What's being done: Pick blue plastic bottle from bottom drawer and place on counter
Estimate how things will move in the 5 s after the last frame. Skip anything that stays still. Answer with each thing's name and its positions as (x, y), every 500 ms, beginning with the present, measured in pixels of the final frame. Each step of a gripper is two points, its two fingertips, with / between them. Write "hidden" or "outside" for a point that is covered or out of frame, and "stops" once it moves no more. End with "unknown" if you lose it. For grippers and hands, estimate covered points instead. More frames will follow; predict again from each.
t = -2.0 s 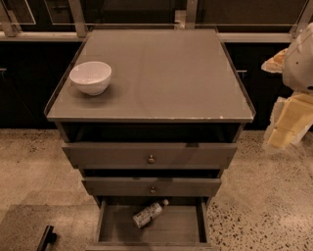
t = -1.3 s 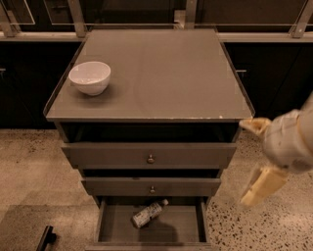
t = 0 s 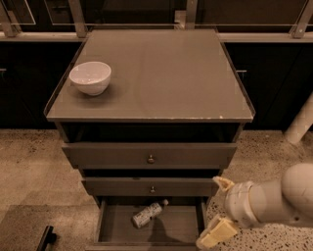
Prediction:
robot gripper: (214, 178)/(198, 245) (207, 196)/(190, 249) (205, 199)/(188, 249) (197, 201)/(180, 249) (187, 199)/(171, 245) (186, 199)/(169, 245) (176, 199)/(159, 243) (164, 198)/(149, 240) (158, 198)/(145, 240) (156, 200)/(142, 241) (154, 203)/(139, 242)

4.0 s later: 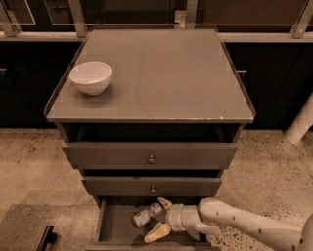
robot gripper: (158, 198)/(145, 240) (156, 200)/(142, 241) (154, 203)/(139, 242) (154, 203)/(138, 241) (155, 201)/(138, 234) (156, 199)/(138, 230) (157, 199)/(140, 227) (158, 199)/(141, 224) (157, 199)/(140, 226) (156, 198)/(138, 229) (154, 198)/(138, 231)

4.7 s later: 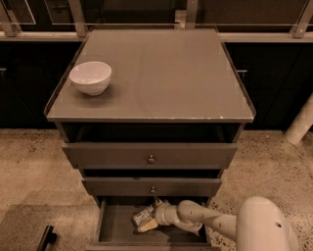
plastic bottle with blue and white label: (150, 214) (150, 214) (150, 214) (150, 214) (149, 214) (149, 214) (148, 214) (147, 214) (146, 213) (145, 215) (142, 220)
robot gripper: (155, 198)/(138, 230) (153, 198)/(137, 232) (152, 198)/(137, 233) (150, 198)/(136, 233) (149, 199)/(136, 231) (148, 200)/(136, 229) (147, 201)/(136, 226) (146, 202)/(138, 221) (146, 203)/(139, 218) (145, 205)/(139, 220) (142, 210)/(137, 226)

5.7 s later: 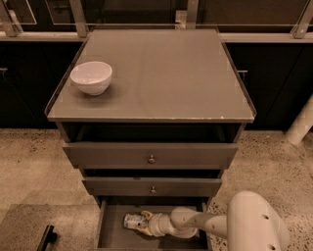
plastic bottle with blue and white label: (141, 223) (141, 229) (133, 238) (138, 239) (141, 237) (144, 235) (147, 232) (149, 227) (148, 225) (146, 211) (146, 195)
robot gripper: (141, 212)/(136, 228) (141, 218)/(136, 235) (133, 225)/(129, 246) (137, 227)/(132, 247) (140, 225)/(136, 247) (143, 221)/(140, 246) (146, 218)/(144, 244) (147, 213)/(145, 238) (145, 211)/(144, 237) (144, 196)/(145, 223) (144, 179)/(146, 206)

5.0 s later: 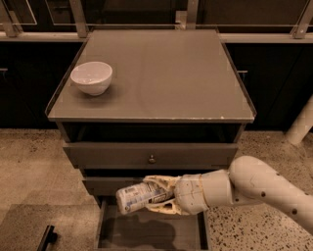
plastic bottle with blue and white label: (146, 195) (147, 183) (147, 179) (148, 162) (147, 127) (140, 114) (133, 101) (134, 95) (139, 83) (139, 84) (142, 93)
robot gripper: (144, 179)/(146, 206) (145, 165)/(148, 196) (145, 160)/(149, 193) (144, 142)/(151, 175) (142, 105)/(153, 139) (134, 93)/(146, 124) (126, 82)/(139, 109) (128, 78)/(139, 104) (134, 66)/(144, 91) (134, 67)/(145, 92) (137, 77)/(149, 101)

